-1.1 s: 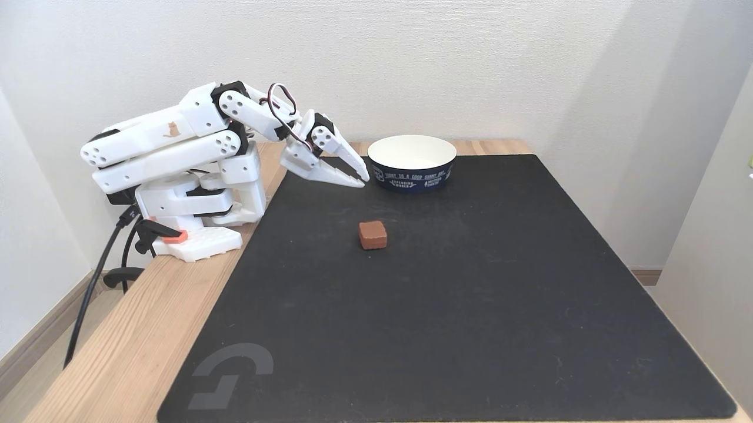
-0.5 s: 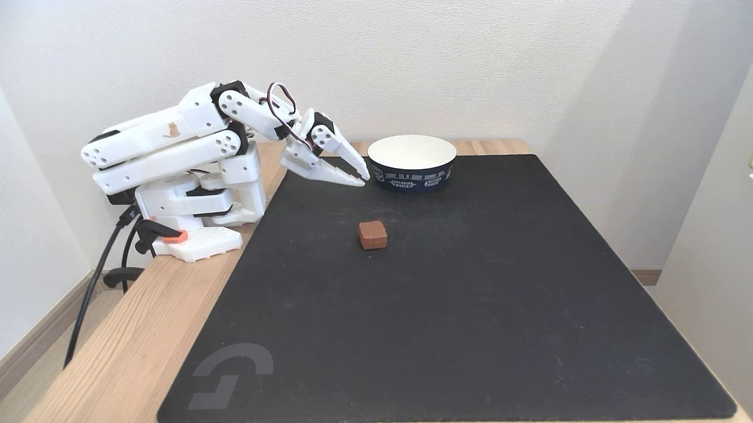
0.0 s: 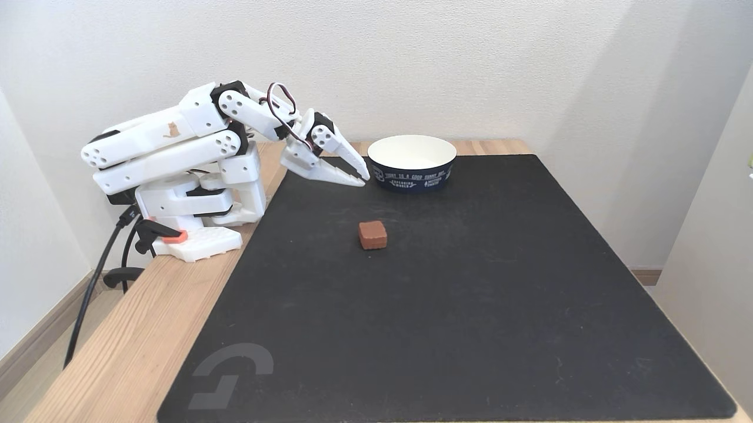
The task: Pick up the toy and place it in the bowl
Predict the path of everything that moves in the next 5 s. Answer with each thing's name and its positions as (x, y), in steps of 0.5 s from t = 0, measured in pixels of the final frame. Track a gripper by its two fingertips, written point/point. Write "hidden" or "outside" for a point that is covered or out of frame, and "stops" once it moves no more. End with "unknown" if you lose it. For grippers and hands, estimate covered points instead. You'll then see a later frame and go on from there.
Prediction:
small brown cube: (373, 235) (373, 235) (373, 235) (373, 235) (373, 235) (378, 225) (392, 200) (405, 176) (412, 147) (416, 144) (421, 170)
white robot gripper: (364, 184)/(368, 179) (364, 184)/(368, 179) (364, 184)/(378, 165) (355, 191)/(394, 160) (347, 217)/(399, 200) (361, 234)/(408, 219) (377, 210)/(416, 196) (394, 186)/(424, 172) (404, 157)/(427, 143) (407, 135)/(428, 111) (396, 150)/(414, 124)

